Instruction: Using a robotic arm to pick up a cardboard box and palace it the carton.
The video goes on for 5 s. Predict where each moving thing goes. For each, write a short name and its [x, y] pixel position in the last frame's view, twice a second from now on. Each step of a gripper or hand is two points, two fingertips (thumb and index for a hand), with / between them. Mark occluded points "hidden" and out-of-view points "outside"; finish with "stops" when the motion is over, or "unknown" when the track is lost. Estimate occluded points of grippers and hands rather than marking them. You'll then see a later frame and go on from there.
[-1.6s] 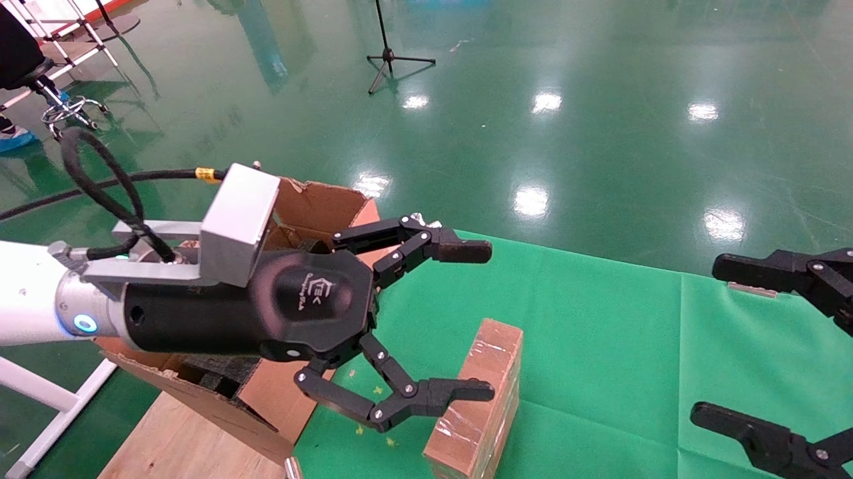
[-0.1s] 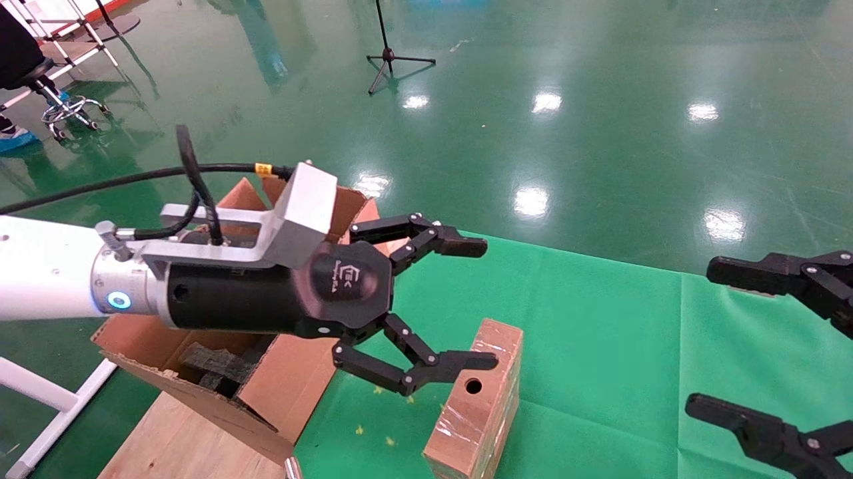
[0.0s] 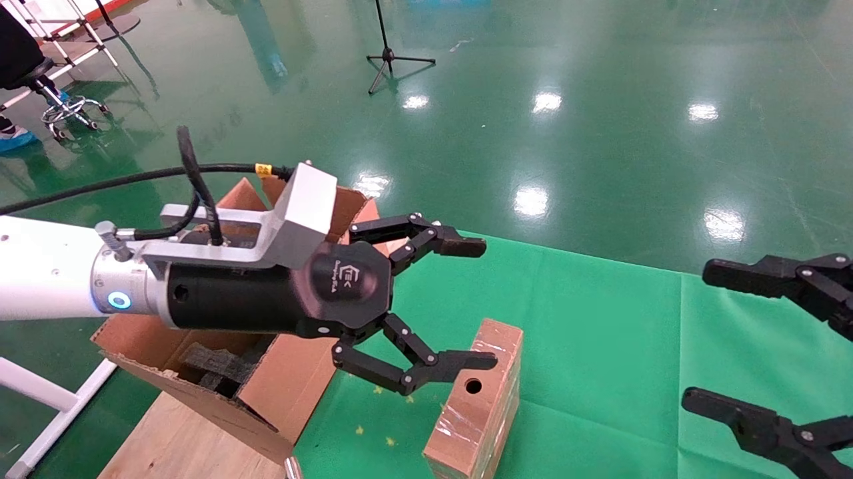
small taped cardboard box: [476, 403] [476, 403] [476, 403] [476, 403] [476, 403] [476, 403] [476, 403] [478, 405] [443, 323] [332, 242] [215, 213]
robot's left gripper: [483, 377]/[482, 280] [478, 335]/[467, 264] [498, 324]/[464, 277] [513, 360]/[469, 312] [516, 415]/[470, 361] [512, 415]/[469, 359] [513, 414]/[471, 362] [509, 410]/[477, 370] [465, 322]/[451, 306] [328, 160]/[319, 150] [224, 197]/[216, 187]
robot's right gripper: outside [835, 431]/[843, 344] [824, 396]/[827, 367] [824, 385]/[824, 377] [824, 385]/[824, 377] [824, 384]/[824, 377] [824, 388]/[825, 373] [829, 415]/[834, 353] [850, 456]/outside outside outside

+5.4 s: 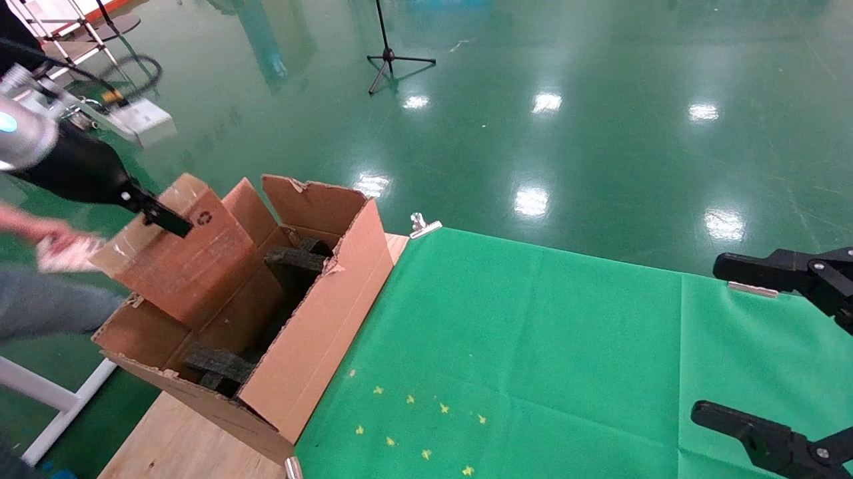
small taped cardboard box: [181, 253] [191, 262] [217, 289] [226, 313] [238, 326] [252, 335] [260, 341] stops
human hand: [91, 236]/[64, 249] [57, 241]/[39, 251] [76, 100]/[69, 111] [141, 63]/[141, 75] outside outside outside outside outside outside outside
robot's left gripper: [203, 228]/[194, 220] [205, 235]/[196, 228] [226, 263]/[217, 257] [233, 293]/[224, 288] [236, 296]/[227, 291] [238, 299]/[221, 290] [271, 258]/[244, 238] [303, 246]/[277, 215] [346, 257]/[323, 224] [411, 280]/[393, 236] [459, 311]/[447, 249]

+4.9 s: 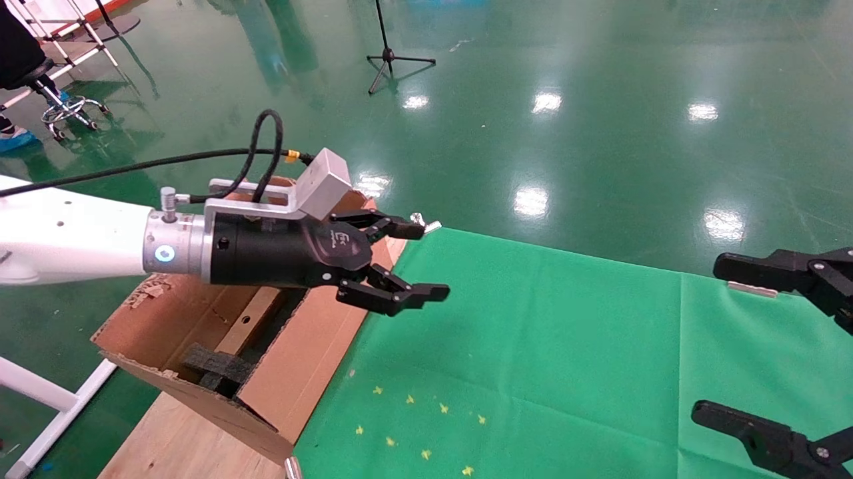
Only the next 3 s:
robot's left gripper: [452, 304]/[438, 246] [482, 349]/[476, 263] [489, 419]/[494, 293] [488, 424]/[495, 295] [488, 418]/[494, 292] stops

